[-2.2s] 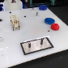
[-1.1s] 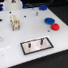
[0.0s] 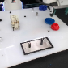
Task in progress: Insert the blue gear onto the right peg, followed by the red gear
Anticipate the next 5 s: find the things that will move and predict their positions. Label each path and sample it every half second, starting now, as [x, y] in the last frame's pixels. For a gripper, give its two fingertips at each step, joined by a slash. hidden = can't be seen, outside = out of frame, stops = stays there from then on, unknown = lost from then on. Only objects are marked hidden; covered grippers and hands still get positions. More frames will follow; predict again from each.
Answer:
blue gear: [50, 21] [50, 21] [50, 21] [50, 21] [50, 21] [50, 21] [50, 21] [52, 20] [54, 18] [53, 16] [51, 19]
gripper: [48, 17]/[63, 14] [42, 25]/[56, 22] [41, 25]/[56, 22] [41, 25]/[56, 21] [41, 25]/[55, 22] [40, 25]/[54, 22] [39, 26]/[54, 22] [43, 25]/[52, 23] [44, 21]/[54, 19] [40, 20]/[52, 18] [37, 23]/[50, 20]

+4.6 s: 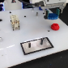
blue gear: [53, 16] [51, 19] [50, 24] [48, 32] [44, 38] [44, 39] [43, 36] [43, 37] [43, 38] [43, 37] [43, 38]
gripper: [40, 21]/[52, 18] [37, 25]/[50, 21] [34, 32]/[49, 28] [31, 42]/[47, 38] [27, 49]/[43, 45] [26, 49]/[42, 46] [26, 45]/[42, 41] [25, 47]/[41, 44] [26, 48]/[41, 44] [26, 47]/[42, 44] [26, 48]/[41, 45]

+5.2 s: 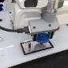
blue gear: [43, 38] [43, 37] [43, 37] [43, 39] [43, 40] [43, 42] [42, 43] [42, 43] stops
gripper: [26, 48]/[41, 45] [26, 48]/[42, 44] [26, 47]/[42, 44] [26, 49]/[41, 45] [26, 51]/[41, 47] [26, 52]/[41, 49] [27, 54]/[41, 50] [26, 53]/[43, 49] [25, 45]/[47, 39] [29, 34]/[50, 29] [35, 27]/[53, 22]

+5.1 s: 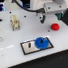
red gear: [55, 27] [55, 27] [55, 27] [55, 27] [55, 27] [55, 27] [57, 25] [58, 21] [57, 19] [54, 22] [51, 27]
gripper: [36, 26]/[53, 22] [39, 25]/[56, 21] [43, 30]/[60, 26] [43, 33]/[59, 29] [43, 34]/[58, 30] [44, 33]/[57, 30] [48, 32]/[55, 30] [50, 25]/[59, 23] [45, 24]/[55, 22] [40, 27]/[51, 25] [36, 37]/[48, 34]

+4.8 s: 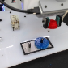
red gear: [53, 24] [50, 30] [47, 37] [46, 39] [46, 38] [46, 38] [45, 37] [45, 38] [45, 38] [44, 38] [44, 39]
gripper: [38, 32]/[49, 30] [35, 43]/[47, 40] [31, 48]/[43, 45] [30, 50]/[42, 47] [31, 49]/[42, 46] [31, 47]/[42, 45] [30, 48]/[42, 45] [30, 49]/[41, 46] [30, 49]/[41, 46] [30, 47]/[42, 44] [30, 46]/[41, 44]

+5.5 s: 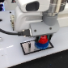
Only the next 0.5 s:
red gear: [43, 39] [43, 41]
gripper: [29, 50]/[39, 47] [29, 52]/[39, 50]

